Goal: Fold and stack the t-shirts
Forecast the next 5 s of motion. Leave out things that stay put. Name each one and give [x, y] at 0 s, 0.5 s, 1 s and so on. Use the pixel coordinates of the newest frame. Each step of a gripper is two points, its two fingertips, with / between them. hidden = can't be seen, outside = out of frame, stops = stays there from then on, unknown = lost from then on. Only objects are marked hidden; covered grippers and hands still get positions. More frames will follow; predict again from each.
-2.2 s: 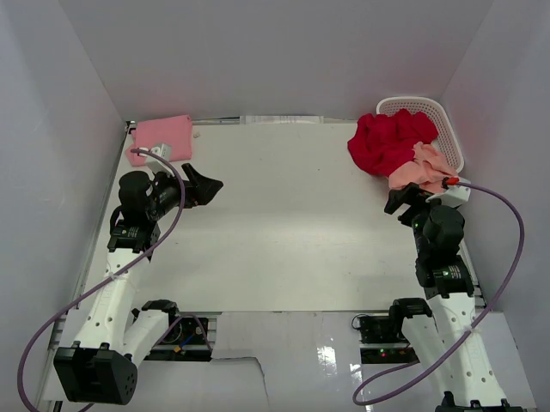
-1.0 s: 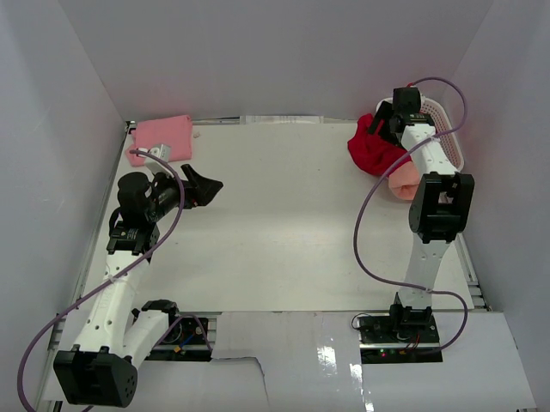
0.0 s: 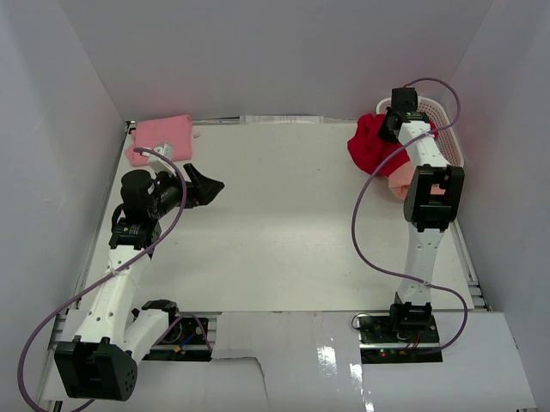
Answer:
red t-shirt: [389, 142] [372, 143] [344, 143] [297, 168] [287, 186] [298, 187] stops
robot's left gripper: [203, 185]/[222, 183] [203, 185]/[222, 183] [203, 185]/[222, 183] [203, 185]/[222, 183] [202, 185]/[222, 183] [202, 185]/[222, 183] [196, 187]/[217, 183] [171, 195]/[194, 181] stops
robot's right gripper: [384, 139]/[387, 140] [385, 126]/[385, 126] [359, 73]/[359, 73] [298, 113]/[298, 113] [316, 149]/[316, 149] [307, 156]/[332, 151] [281, 203]/[299, 189] [277, 212]/[291, 196] [272, 201]/[284, 187] [269, 201]/[280, 186] [264, 195]/[276, 181]

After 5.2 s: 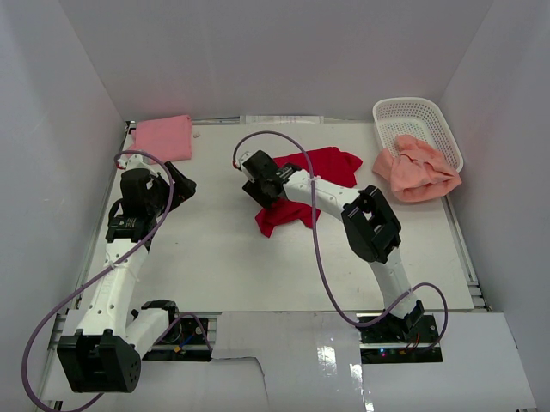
red t-shirt: [301, 186] [302, 186] [292, 186] [289, 183] [314, 181] [324, 181] [309, 183] [304, 185] [308, 186] [285, 179] [279, 193]
robot's left gripper: [171, 197]/[193, 183] [171, 197]/[194, 183] [173, 198]/[195, 184] [176, 197]/[198, 184] [192, 189]/[213, 181] [214, 192]/[235, 191] [246, 194]/[264, 207] [268, 184]/[284, 197] [290, 186]/[290, 186] [254, 149]/[254, 149] [210, 140]/[210, 140]
robot's right gripper: [269, 200]/[281, 186] [283, 200]/[285, 198] [277, 178]/[278, 176] [273, 176]/[273, 176] [351, 106]/[351, 106] [328, 120]/[328, 120] [311, 124]/[311, 124] [311, 124]/[311, 124] [323, 124]/[323, 124] [321, 144]/[321, 144] [333, 156]/[333, 156]

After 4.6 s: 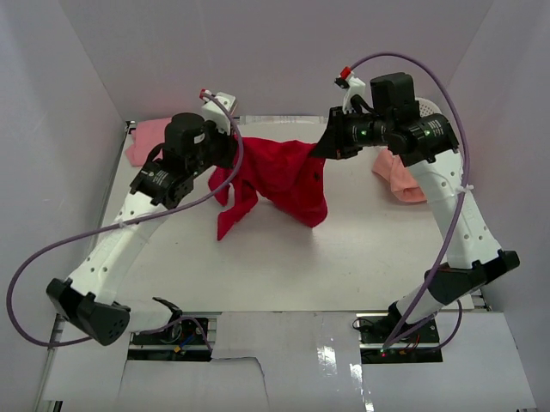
red t-shirt: [276, 177] [281, 198] [285, 221] [294, 227] [292, 223] stops
robot's left gripper: [241, 144]/[241, 144] [208, 146]/[208, 146] [259, 180]/[259, 180] [278, 179]/[278, 179] [279, 163]/[284, 164] [256, 162]/[279, 163] [204, 168]/[227, 160] [199, 185]/[220, 173] stops
robot's right gripper: [313, 152]/[313, 152] [345, 166]/[345, 166] [323, 173]/[323, 173] [340, 166]/[352, 168] [323, 194]/[338, 193] [302, 227]/[311, 221] [298, 226]/[306, 219] [291, 223]/[298, 217] [290, 225]/[295, 220] [295, 219]/[297, 217] [298, 216]/[298, 216]

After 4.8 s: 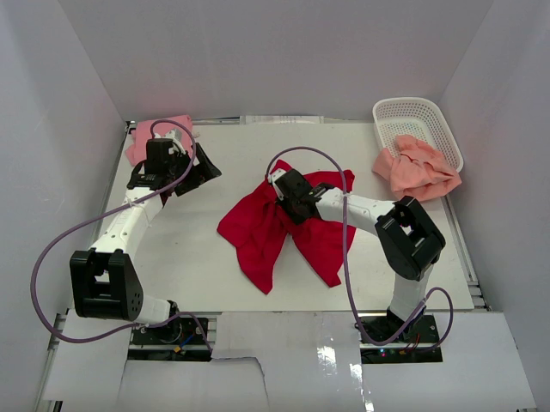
robot's left gripper: [198, 184]/[220, 173] [199, 184]/[220, 173] [217, 198]/[239, 197] [229, 215]/[253, 225] [220, 224]/[242, 234] [227, 230]/[244, 239] [231, 235]/[246, 243] [233, 241]/[243, 246] [234, 241]/[242, 246] [235, 241]/[241, 245] [241, 242]/[241, 242]
robot's right gripper: [296, 217]/[299, 215] [299, 210]/[299, 210] [300, 152]/[300, 152] [325, 145]/[325, 145] stops

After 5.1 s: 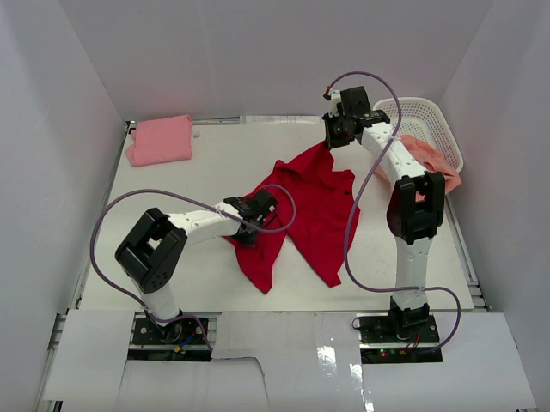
red t-shirt: [296, 215] [297, 208] [303, 201] [309, 194] [314, 222] [310, 250] [291, 261] [290, 267] [290, 274] [276, 300] [278, 278]
robot's left gripper: [241, 241]/[241, 241] [215, 193]/[215, 193] [216, 143]/[216, 143] [190, 132]/[190, 132] [157, 147]/[157, 147] [117, 169]/[117, 169] [79, 191]/[79, 191] [67, 196]/[67, 196] [48, 206]/[48, 206] [29, 229]/[29, 229] [155, 180]/[155, 180]
robot's right gripper: [327, 146]/[327, 146] [338, 129]/[338, 129] [356, 107]/[356, 107] [390, 126]/[390, 126] [418, 149]/[418, 149] [483, 198]/[483, 198] [473, 189]/[473, 189] [465, 197]/[465, 197] [479, 214]/[479, 214] [511, 272]/[511, 272] [379, 164]/[379, 164]

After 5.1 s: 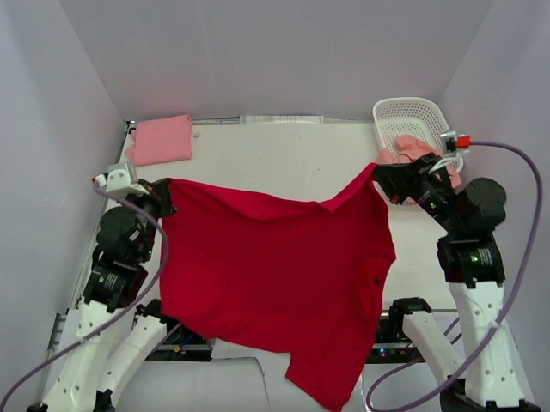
red t-shirt: [278, 272] [281, 263] [281, 261] [279, 253] [277, 243] [276, 232] stops
robot's left gripper: [167, 178]/[167, 178] [195, 178]/[195, 178] [198, 171]/[198, 171] [197, 166]/[197, 166] [198, 159]/[198, 159] stops
robot's right gripper: [370, 164]/[370, 164] [349, 175]/[349, 175] [343, 164]/[343, 164] [336, 162]/[336, 162] [341, 156]/[341, 156] [337, 146]/[341, 147] [334, 145]/[341, 147] [337, 145]/[345, 147] [331, 147]/[339, 147] [332, 143]/[340, 143] [334, 147]/[339, 147]

